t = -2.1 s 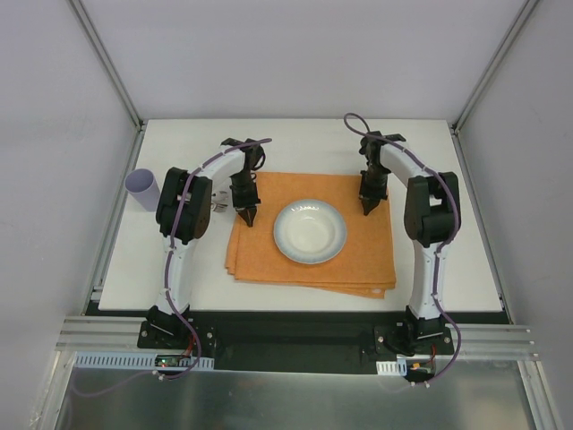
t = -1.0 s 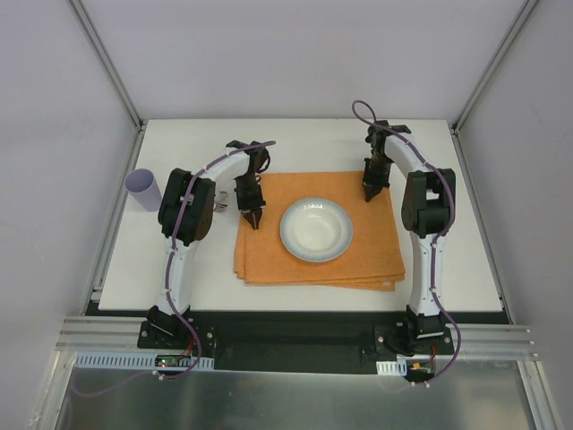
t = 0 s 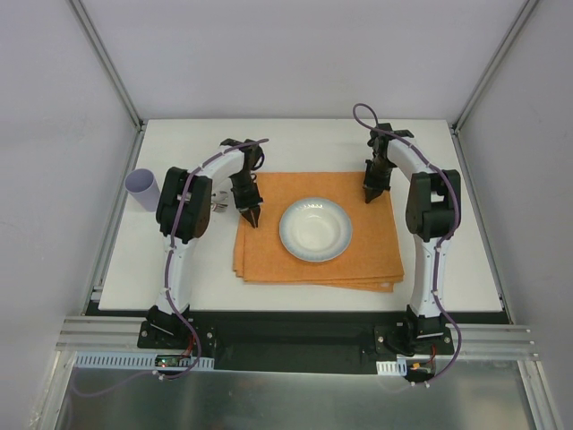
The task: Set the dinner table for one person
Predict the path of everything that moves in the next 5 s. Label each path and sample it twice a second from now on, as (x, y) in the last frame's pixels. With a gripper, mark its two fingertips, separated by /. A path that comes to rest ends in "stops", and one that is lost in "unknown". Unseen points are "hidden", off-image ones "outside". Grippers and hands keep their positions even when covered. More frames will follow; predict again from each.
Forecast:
purple cup: (144, 189) (144, 189) (144, 189) hidden hidden (144, 189) (144, 189) (144, 189) (145, 188) (154, 179) (194, 162)
robot's left gripper: (255, 226)/(257, 225) (253, 225)/(261, 223) (237, 153)/(267, 140) (186, 175)/(213, 161) (169, 170)/(198, 154) (133, 177)/(162, 157) (134, 179)/(161, 160) (138, 175)/(165, 157) (142, 177)/(167, 160) (154, 165)/(154, 165) (162, 133)/(162, 133)
robot's right gripper: (368, 202)/(368, 202) (367, 202)/(368, 202) (363, 178)/(364, 178) (341, 187)/(358, 193) (326, 205)/(342, 208) (306, 220)/(321, 223) (306, 230)/(321, 231) (309, 224)/(325, 225) (311, 225)/(327, 226) (310, 216)/(325, 217) (304, 206)/(319, 206)

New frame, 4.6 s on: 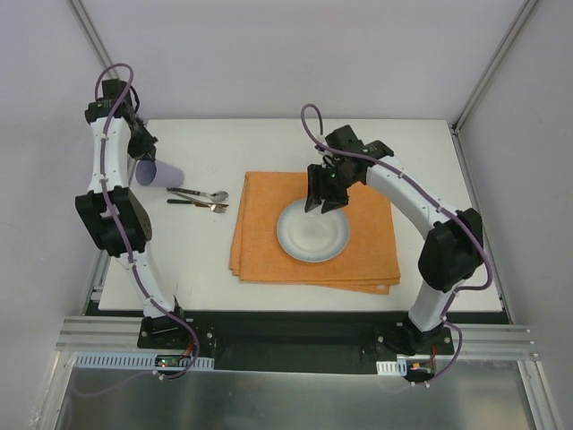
purple cup: (158, 174) (203, 159) (226, 145) (226, 134) (227, 121) (228, 117) (233, 116) (237, 119) (242, 122) (245, 126) (264, 127)
robot's left gripper: (153, 158)/(154, 158) (167, 134)/(167, 133) (182, 158)/(203, 140) (203, 146)/(219, 127) (193, 145)/(211, 128) (202, 125)/(214, 105) (212, 124)/(215, 105) (217, 122)/(219, 104) (226, 118)/(225, 101) (232, 118)/(232, 118) (252, 117)/(252, 116)
robot's right gripper: (307, 211)/(322, 211) (305, 207)/(319, 207) (309, 215)/(323, 215) (318, 230)/(333, 230) (316, 241)/(331, 240) (311, 243)/(326, 243) (316, 254)/(331, 253) (316, 257)/(331, 256) (316, 257)/(330, 256) (315, 257)/(329, 255) (307, 241)/(321, 240)

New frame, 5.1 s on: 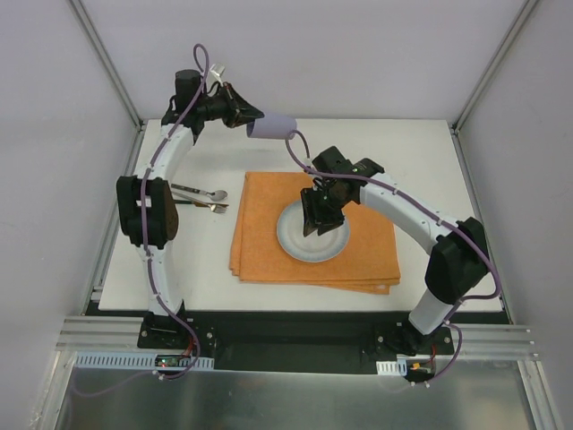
purple cup: (271, 126) (231, 171) (227, 159) (250, 176) (259, 185) stops
robot's left gripper: (262, 113)/(262, 113) (239, 156)/(240, 156) (237, 142)/(238, 141) (271, 173)/(272, 173) (271, 180)/(272, 180) (273, 187)/(277, 187) (270, 186)/(277, 187) (260, 178)/(282, 181) (260, 171)/(284, 173) (234, 143)/(269, 142) (179, 158)/(214, 146)
robot's right gripper: (306, 235)/(318, 233) (318, 225)/(328, 224) (315, 214)/(326, 212) (315, 209)/(325, 208) (318, 211)/(328, 210) (319, 214)/(330, 213) (319, 214)/(329, 213) (318, 216)/(328, 215) (317, 216)/(327, 215) (308, 203)/(325, 203) (284, 174)/(302, 174)

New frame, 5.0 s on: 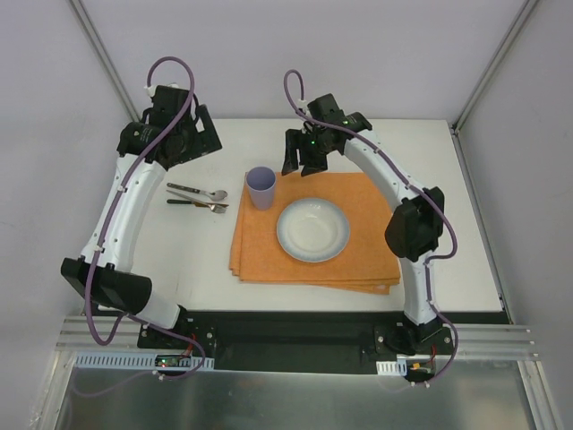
purple cup: (261, 188) (261, 188) (263, 188) (261, 188) (261, 188) (261, 188) (261, 188) (261, 188) (254, 186) (312, 168) (355, 176)
robot's left gripper: (179, 158)/(214, 146) (186, 173)/(219, 160) (185, 178)/(219, 165) (184, 180)/(218, 167) (185, 180)/(219, 167) (186, 179)/(219, 166) (187, 179)/(220, 165) (187, 184)/(220, 170) (188, 190)/(220, 176) (197, 187)/(229, 174) (205, 181)/(236, 169)
robot's right gripper: (284, 174)/(302, 174) (271, 171)/(287, 173) (258, 177)/(272, 180) (258, 176)/(273, 179) (261, 158)/(275, 163) (276, 168)/(291, 170) (276, 176)/(291, 178) (266, 187)/(281, 189) (270, 184)/(271, 184) (307, 163)/(307, 163) (374, 173)/(374, 173)

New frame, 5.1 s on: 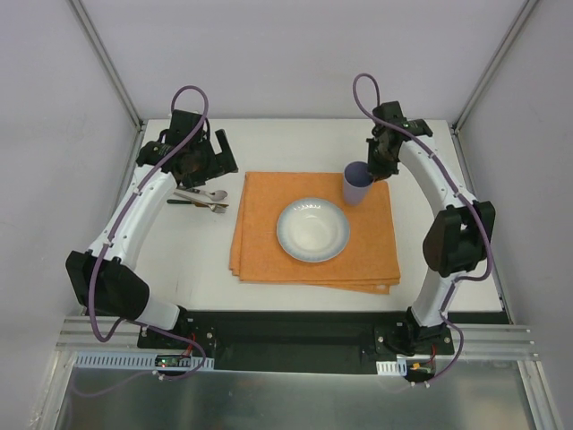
purple cup: (357, 183) (373, 186) (370, 177) (370, 178) (367, 181) stops
robot's left gripper: (205, 181)/(236, 169) (207, 180)/(238, 169) (210, 180)/(241, 168) (211, 180)/(242, 169) (212, 180)/(243, 169) (212, 180)/(243, 170) (213, 181)/(244, 170) (213, 181)/(244, 170) (214, 182)/(245, 172) (206, 187)/(235, 174) (185, 193)/(212, 178)
robot's right gripper: (374, 179)/(374, 180) (390, 186)/(390, 187) (385, 174)/(386, 174) (387, 176)/(387, 176) (384, 181)/(384, 181) (382, 181)/(385, 181) (376, 180)/(391, 183) (376, 174)/(391, 178) (374, 168)/(390, 172) (390, 157)/(406, 163) (398, 183)/(412, 192)

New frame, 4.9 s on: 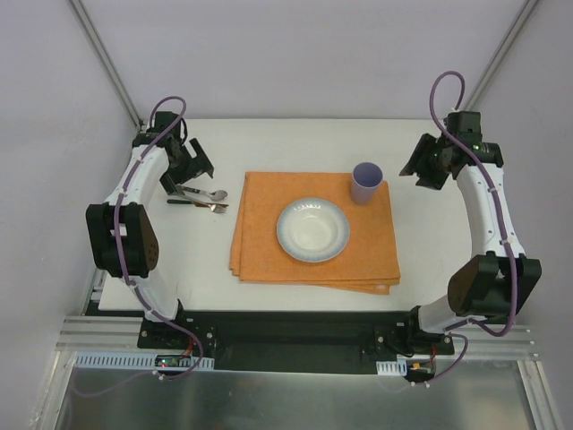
metal knife: (190, 198) (190, 198) (190, 198) (190, 198) (190, 198) (190, 198) (190, 198) (189, 199) (187, 208) (186, 214) (186, 215)
robot's left gripper: (184, 192)/(211, 176) (183, 182)/(208, 167) (176, 190)/(200, 176) (189, 173)/(190, 172) (185, 170)/(185, 170) (169, 178)/(169, 177) (168, 183)/(168, 183) (170, 187)/(170, 187) (171, 203)/(172, 203) (179, 217)/(179, 217) (188, 196)/(188, 195)
robot's right gripper: (402, 173)/(418, 182) (389, 191)/(403, 200) (381, 192)/(396, 199) (377, 194)/(391, 201) (374, 201)/(388, 207) (369, 205)/(383, 210) (365, 205)/(380, 210) (366, 205)/(380, 210) (366, 205)/(380, 210) (363, 203)/(377, 208) (358, 204)/(372, 209)

